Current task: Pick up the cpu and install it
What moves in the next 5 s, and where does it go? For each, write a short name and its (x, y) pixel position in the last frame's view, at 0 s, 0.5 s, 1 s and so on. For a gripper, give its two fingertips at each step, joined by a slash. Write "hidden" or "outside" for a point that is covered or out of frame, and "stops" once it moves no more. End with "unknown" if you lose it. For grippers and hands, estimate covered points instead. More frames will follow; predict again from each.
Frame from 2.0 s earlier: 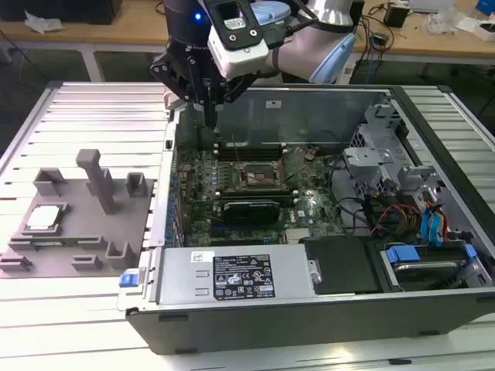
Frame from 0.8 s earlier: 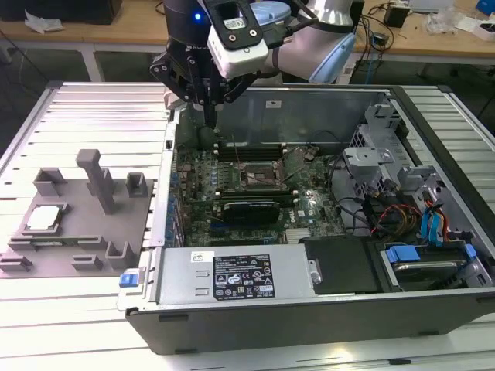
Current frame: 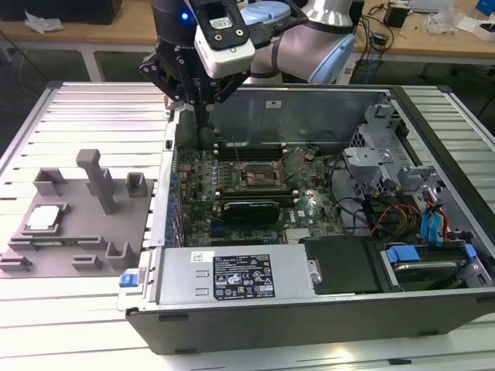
gripper: (202, 125)/(201, 125) (192, 125)/(192, 125) (183, 125)/(183, 125) (174, 125)/(174, 125) (164, 125)/(164, 125) (157, 125)/(157, 125) (149, 125)/(149, 125) (145, 125)/(145, 125) (139, 125)/(139, 125) (133, 125)/(133, 125) (129, 125)/(128, 125)

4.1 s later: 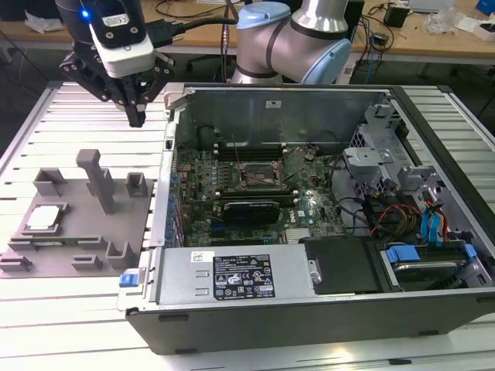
gripper: (138, 125)/(137, 125) (132, 125)/(132, 125) (128, 125)/(127, 125) (123, 125)/(123, 125) (120, 125)/(119, 125) (115, 125)/(114, 125) (109, 125)/(109, 125) (101, 125)/(101, 125) (92, 125)/(91, 125) (85, 125)/(84, 125) (75, 128)/(75, 128)

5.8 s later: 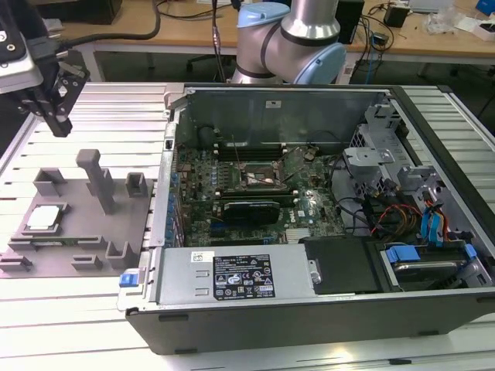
gripper: (65, 135)/(65, 135) (59, 138)/(58, 138) (56, 143)/(55, 143) (53, 149)/(53, 149) (53, 155)/(52, 155) (51, 162)/(51, 162) (48, 167)/(48, 167) (48, 167)/(47, 167) (48, 167)/(47, 167) (48, 167)/(47, 167) (43, 168)/(42, 167)

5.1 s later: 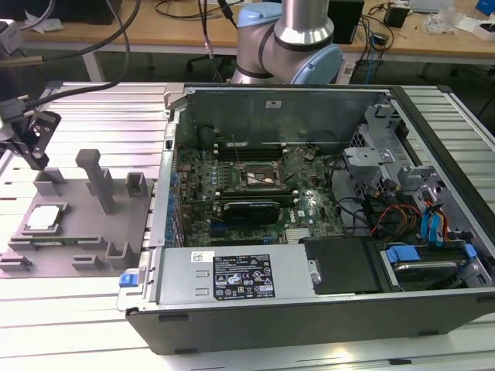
gripper: (42, 168)/(42, 168) (40, 168)/(39, 168) (37, 168)/(36, 168) (34, 169)/(33, 169) (31, 171)/(30, 171) (31, 176)/(30, 176) (32, 183)/(32, 183) (34, 192)/(33, 192) (36, 197)/(35, 197) (37, 200)/(37, 200) (39, 205)/(39, 205)

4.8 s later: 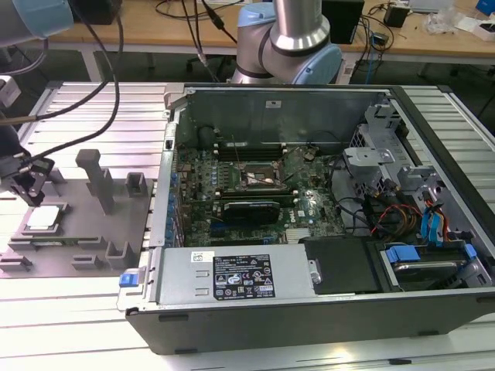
gripper: (39, 203)/(38, 203) (39, 207)/(38, 207) (39, 211)/(39, 211) (41, 215)/(41, 215) (41, 216)/(41, 216) (41, 217)/(41, 217) (47, 217)/(35, 217) (54, 217)/(27, 216) (57, 218)/(27, 218) stops

